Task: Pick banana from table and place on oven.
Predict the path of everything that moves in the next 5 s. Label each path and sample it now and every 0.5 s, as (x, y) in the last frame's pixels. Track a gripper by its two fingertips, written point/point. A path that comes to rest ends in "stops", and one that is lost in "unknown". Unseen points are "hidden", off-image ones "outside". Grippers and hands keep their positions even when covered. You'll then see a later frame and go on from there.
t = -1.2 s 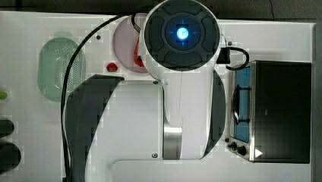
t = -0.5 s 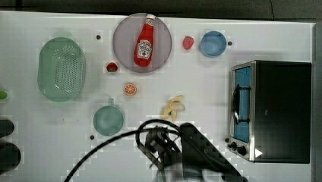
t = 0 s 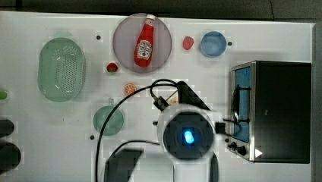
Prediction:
peeled yellow toy banana: (174, 108) hidden hidden hidden hidden hidden (179, 90) (193, 85) (228, 79) (271, 93) (293, 97)
gripper: (185, 129)/(165, 107) (182, 120)/(166, 102) (181, 110)/(166, 93) (175, 125)/(162, 110) (170, 118)/(162, 111) (170, 108)/(165, 102) (176, 108)/(169, 100) (189, 105)/(179, 94) (226, 98)/(218, 85) (273, 110)/(265, 100) (300, 119)/(290, 110)

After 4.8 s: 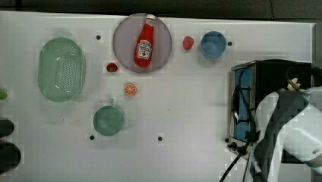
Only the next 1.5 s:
peeled yellow toy banana: (289, 92) (298, 102) hidden hidden
gripper: (290, 112)/(282, 104) (301, 123)/(287, 110) (308, 121)/(286, 102) (311, 115)/(284, 95)

